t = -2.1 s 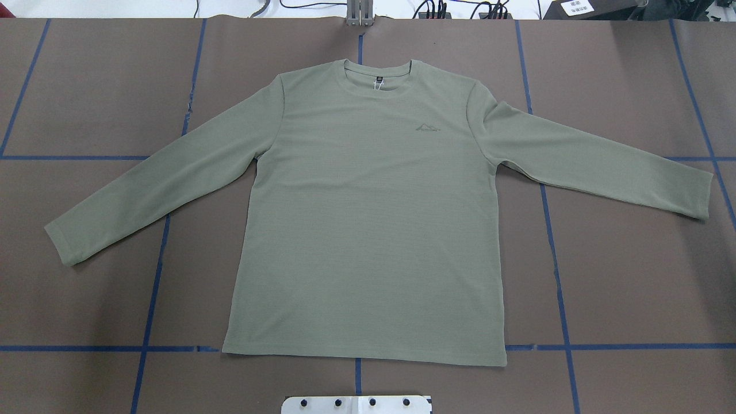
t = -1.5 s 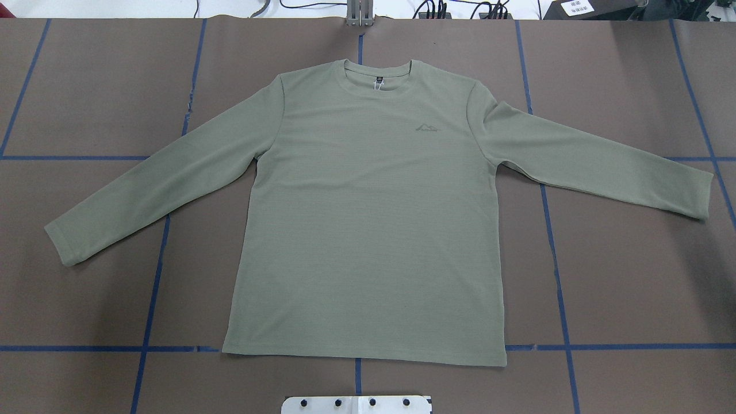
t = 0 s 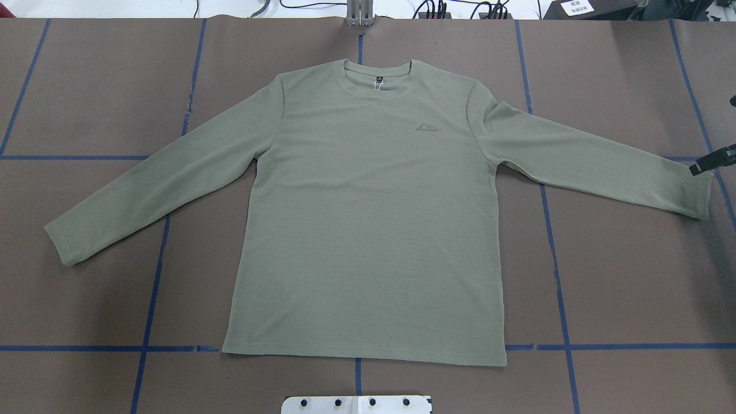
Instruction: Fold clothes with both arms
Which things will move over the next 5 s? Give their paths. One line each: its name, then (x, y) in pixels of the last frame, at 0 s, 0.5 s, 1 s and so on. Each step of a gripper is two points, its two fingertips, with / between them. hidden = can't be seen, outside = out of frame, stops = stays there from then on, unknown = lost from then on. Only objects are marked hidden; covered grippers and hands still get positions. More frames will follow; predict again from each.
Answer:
green long-sleeve shirt: (370, 210) (370, 210) (370, 210) (370, 210) (370, 210) (370, 210) (370, 210) (364, 210) (356, 210) (347, 212) (344, 213)
robot's right gripper: (693, 171)/(726, 162) (697, 179)/(729, 171) (697, 181)/(724, 173) (691, 181)/(718, 174) (692, 182)/(710, 176) (693, 180)/(697, 179) (686, 178)/(687, 177) (643, 134)/(644, 134) (543, 83)/(544, 83) (424, 65)/(425, 65) (322, 81)/(323, 82)

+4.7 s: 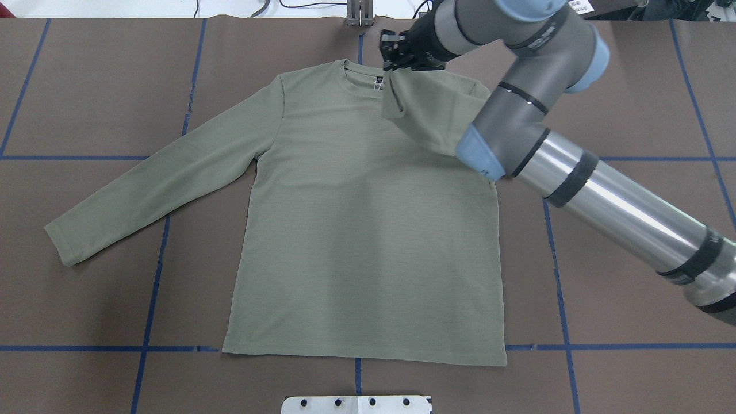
robot's left gripper: outside outside outside outside outside outside outside outside outside (20, 222)/(63, 208) (27, 248)/(71, 235)
robot's right gripper: (385, 66)/(386, 67) (311, 93)/(312, 93) (284, 115)/(285, 115) (281, 120)/(282, 120) (266, 115)/(267, 115) (258, 115)/(262, 115) (240, 110)/(276, 113) (272, 127)/(317, 132) (348, 130)/(394, 138) (426, 134)/(473, 144) (443, 138)/(491, 147)

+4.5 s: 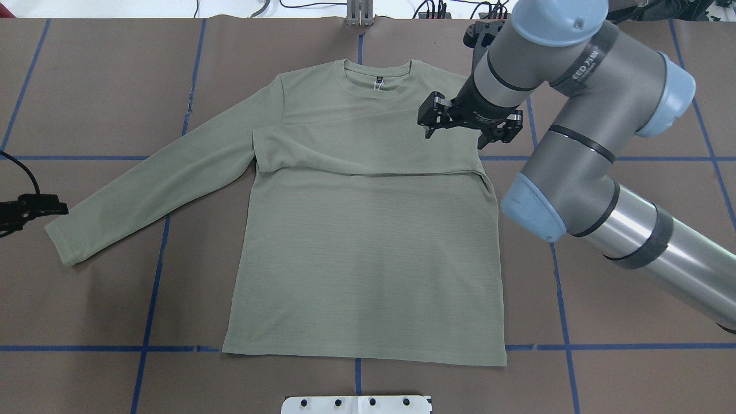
robot's left gripper: (21, 224)/(64, 210) (26, 248)/(71, 235) (27, 246)/(71, 234) (29, 246)/(71, 234) (34, 245)/(74, 234) (39, 248)/(78, 237) (45, 246)/(75, 238) (51, 245)/(72, 239) (54, 244)/(70, 239) (44, 248)/(72, 239) (45, 248)/(71, 240)
robot's right gripper: (428, 135)/(476, 144) (443, 138)/(491, 147) (442, 138)/(490, 147) (441, 138)/(489, 147) (440, 137)/(488, 147) (440, 137)/(488, 147) (441, 135)/(490, 145) stops

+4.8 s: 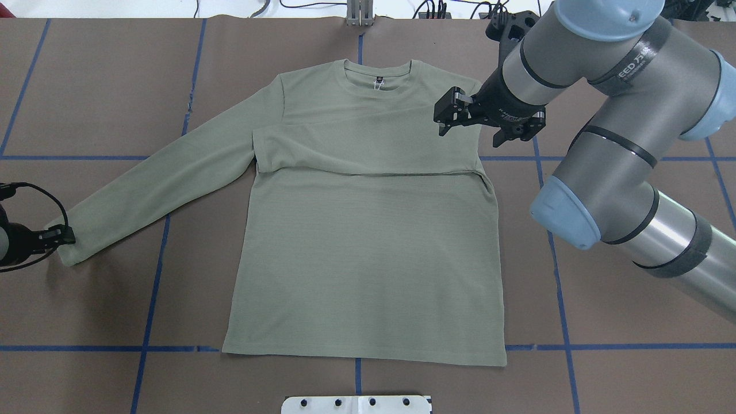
green long-sleeve shirt: (343, 214) (343, 214) (343, 214) (344, 214) (349, 214) (356, 215) (363, 215) (369, 217) stops
robot's left gripper: (43, 248)/(71, 239) (50, 247)/(70, 240) (61, 248)/(66, 246) (71, 244)/(73, 243) (118, 226)/(120, 225) (202, 184)/(203, 183) (259, 127)/(260, 127) (329, 79)/(330, 78) (395, 109)/(397, 107) (433, 118)/(434, 117) (443, 134)/(444, 132)
robot's right gripper: (443, 132)/(492, 142) (444, 131)/(493, 141) (444, 131)/(493, 141) (448, 133)/(497, 143) (468, 145)/(516, 155) (491, 158)/(539, 169) (519, 176)/(568, 187) (529, 182)/(578, 193) (530, 184)/(579, 194) (534, 185)/(583, 196) (540, 188)/(589, 199)

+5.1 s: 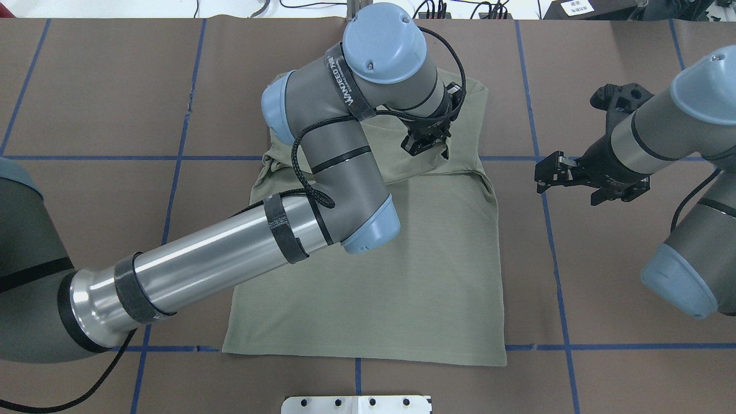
robot's left gripper: (444, 137)/(445, 136) (454, 154)/(454, 153) (459, 168)/(461, 166) (451, 178)/(483, 150) (423, 179)/(456, 152) (416, 185)/(448, 160) (429, 198)/(461, 173) (441, 197)/(474, 173) (445, 197)/(478, 172) (454, 195)/(486, 170) (482, 196)/(517, 171)
robot's right gripper: (540, 189)/(589, 200) (541, 189)/(590, 200) (539, 188)/(588, 199) (538, 186)/(587, 197) (543, 187)/(592, 198) (564, 194)/(613, 204) (567, 193)/(616, 204) (569, 190)/(618, 201) stops

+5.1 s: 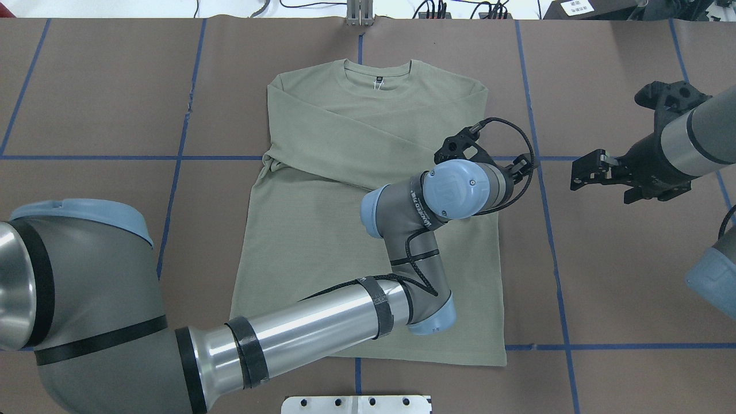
robot's left gripper: (488, 197)/(524, 171) (502, 193)/(538, 166) (484, 178)/(521, 151) (409, 201)/(450, 179) (295, 229)/(341, 218) (255, 242)/(301, 233) (257, 246)/(304, 237) (261, 248)/(308, 238) (265, 248)/(312, 237) stops
robot's right gripper: (573, 186)/(623, 198) (583, 187)/(633, 199) (592, 191)/(642, 205) (582, 203)/(632, 216) (524, 252)/(572, 264) (487, 315)/(534, 324) (469, 336)/(515, 344) (470, 345)/(516, 352) (475, 347)/(515, 353) (483, 349)/(505, 352) (484, 350)/(506, 353)

